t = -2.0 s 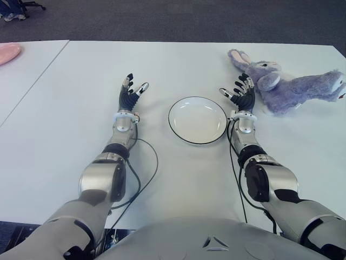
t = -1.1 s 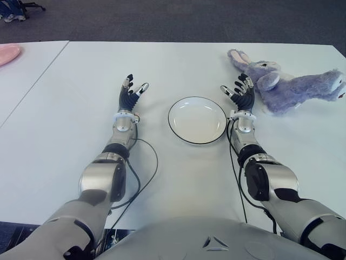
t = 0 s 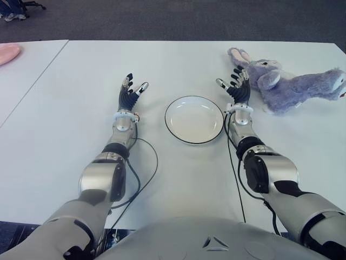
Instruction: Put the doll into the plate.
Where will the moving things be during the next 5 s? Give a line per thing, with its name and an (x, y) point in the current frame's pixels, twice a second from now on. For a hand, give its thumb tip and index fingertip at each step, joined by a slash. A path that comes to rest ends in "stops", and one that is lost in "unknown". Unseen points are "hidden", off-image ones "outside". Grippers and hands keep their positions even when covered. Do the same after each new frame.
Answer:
right robot hand: (217, 80)/(242, 69) (229, 57)/(256, 42) (229, 52)/(259, 29) (234, 46)/(262, 15) (248, 41)/(266, 2) (266, 49)/(280, 13) (283, 53)/(294, 19) (293, 61)/(302, 28) (303, 72)/(308, 39) (305, 78)/(305, 49) (307, 84)/(300, 60)

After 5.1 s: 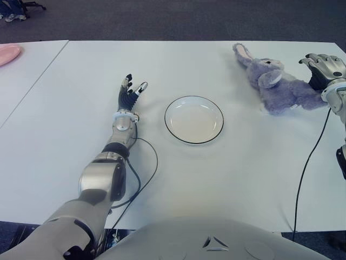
right robot hand: (307, 86)/(299, 62) (306, 82)/(300, 57) (303, 78)/(298, 53) (302, 72)/(293, 48) (302, 70)/(291, 46) (297, 75)/(285, 50) (292, 82)/(278, 56) (292, 84)/(277, 58) (289, 98)/(274, 73) (289, 107)/(278, 80) (290, 109)/(284, 82)

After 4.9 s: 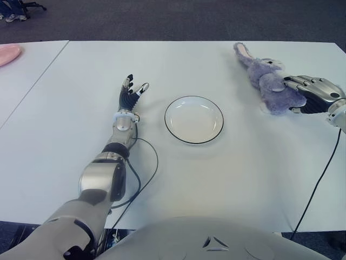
purple plush rabbit: (286, 88) (288, 87) (291, 87) (287, 89) (275, 90) (268, 88) (263, 80) (253, 74) (243, 83) (235, 92) (229, 95)
right robot hand: (289, 109)/(283, 82) (291, 107)/(289, 83) (296, 100)/(297, 82) (287, 96)/(290, 80) (271, 93)/(274, 78) (266, 89)/(268, 72) (263, 78)/(265, 61) (255, 73)/(256, 54) (245, 80)/(244, 61) (236, 88)/(234, 70) (229, 92)/(226, 73)

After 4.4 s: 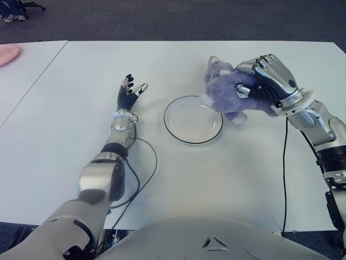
purple plush rabbit: (236, 92) (230, 94) (224, 97) (218, 99) (212, 100) (205, 100) (200, 101) (197, 102) (195, 103) (194, 104) (194, 100)
white plate with dark rim: (194, 120) (194, 120) (194, 120) (194, 120) (194, 120) (194, 120) (194, 120) (194, 120) (194, 120) (194, 120) (189, 108)
right robot hand: (237, 87)/(235, 69) (230, 91)/(228, 73) (224, 96)/(220, 76) (217, 100)/(213, 80) (210, 99)/(206, 80) (203, 97)/(198, 78) (198, 98)/(192, 79) (195, 100)/(188, 81) (192, 102)/(185, 83) (190, 104)/(182, 85) (187, 111)/(170, 71)

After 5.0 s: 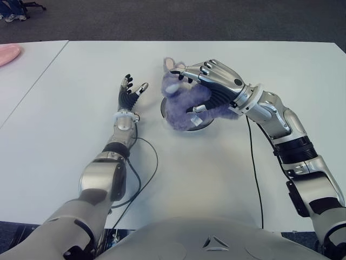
right robot hand: (187, 111)/(170, 71) (187, 107)/(173, 66) (188, 102)/(176, 60) (188, 97)/(178, 55) (201, 69)/(194, 22) (241, 1)/(243, 0) outside (251, 0)/(257, 0) (251, 30)/(251, 21) (240, 52)/(243, 38) (230, 72)/(238, 57)

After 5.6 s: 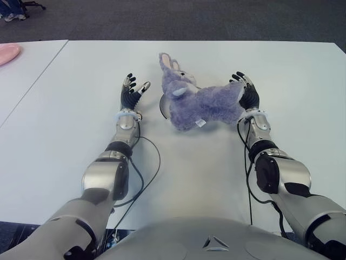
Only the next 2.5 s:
right robot hand: (231, 86)/(237, 73) (235, 87)/(241, 73) (234, 88)/(240, 74) (232, 89)/(241, 75) (228, 91)/(246, 75) (226, 91)/(246, 75)

